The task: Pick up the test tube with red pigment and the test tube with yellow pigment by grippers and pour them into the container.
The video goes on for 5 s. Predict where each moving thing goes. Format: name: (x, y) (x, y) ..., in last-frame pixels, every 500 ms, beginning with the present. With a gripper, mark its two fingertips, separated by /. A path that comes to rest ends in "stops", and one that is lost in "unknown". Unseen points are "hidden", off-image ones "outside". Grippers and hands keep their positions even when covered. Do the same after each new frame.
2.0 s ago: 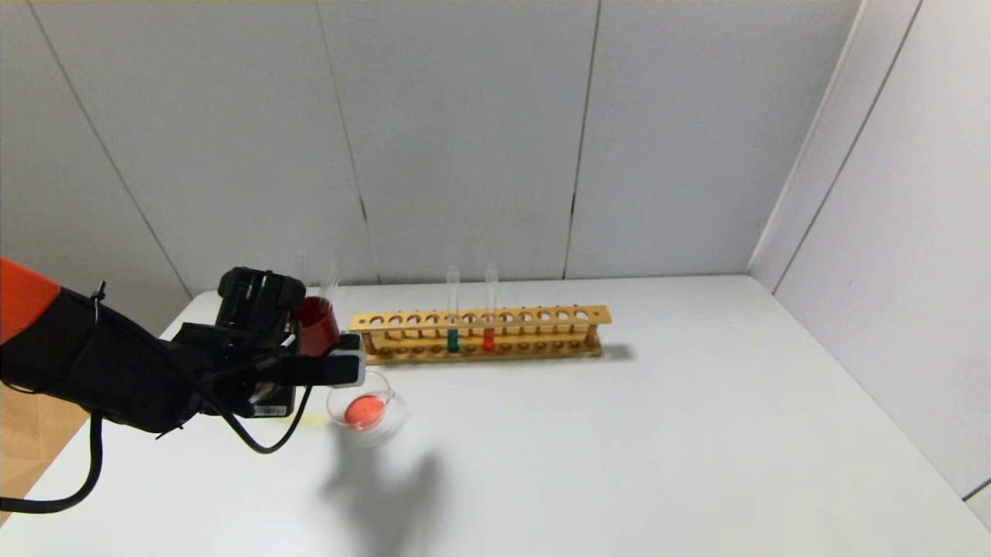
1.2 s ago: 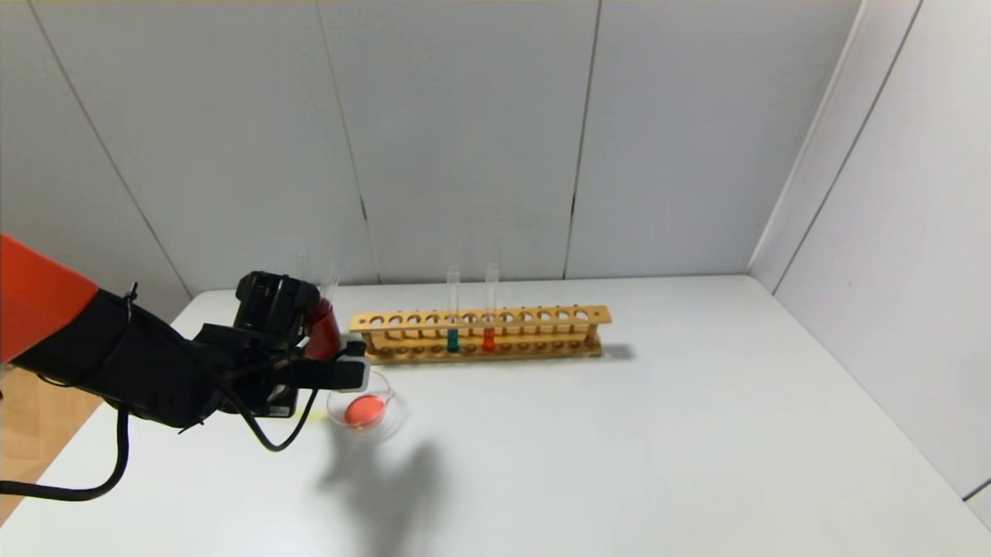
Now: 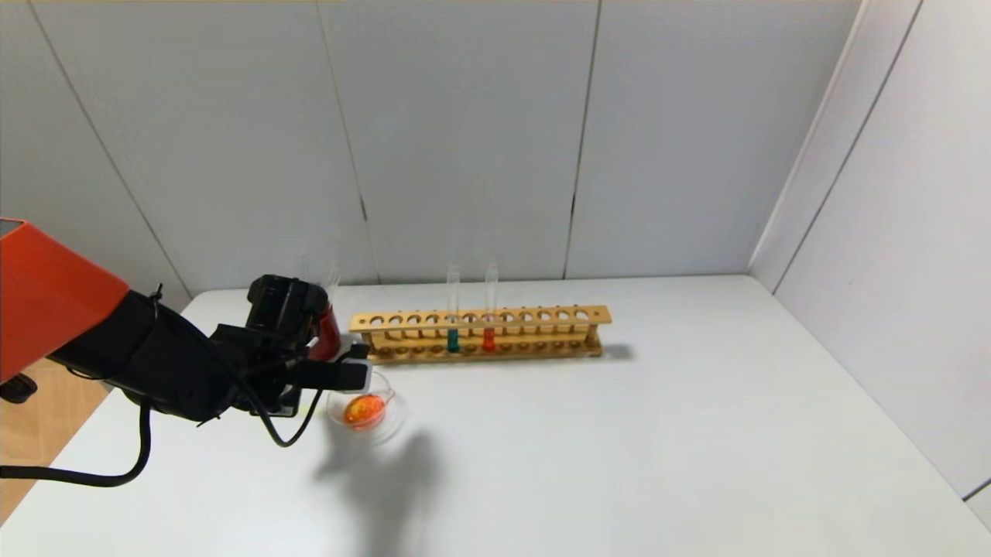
test tube with yellow pigment: (300, 364) (300, 362) (300, 360) (300, 359) (300, 354) (300, 348) (299, 342) (298, 334) (297, 327) (304, 314) (307, 293)
robot's left gripper: (299, 363)/(297, 373) (298, 359)/(296, 369) (299, 360)/(297, 370) (297, 357)/(294, 367) (301, 354)/(297, 364) (302, 349)/(298, 360) (303, 341)/(298, 351) (298, 335)/(292, 344) (302, 333)/(296, 343) (315, 315)/(310, 325) (325, 290)/(330, 300)

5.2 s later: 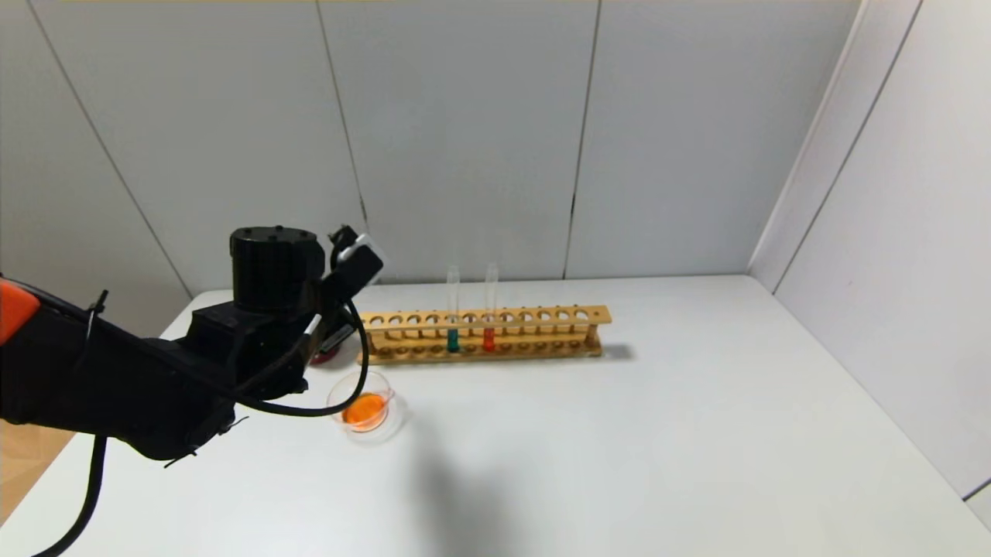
test tube with yellow pigment: (300, 285) (292, 259) (297, 271) (304, 287) (308, 298) (311, 304) stops
robot's left gripper: (321, 282)/(329, 290) (283, 253)/(295, 257) (289, 247)/(300, 248) (294, 263)/(304, 264) (298, 274)/(313, 275) (272, 267)/(328, 272) (172, 184)/(262, 186) outside outside outside outside

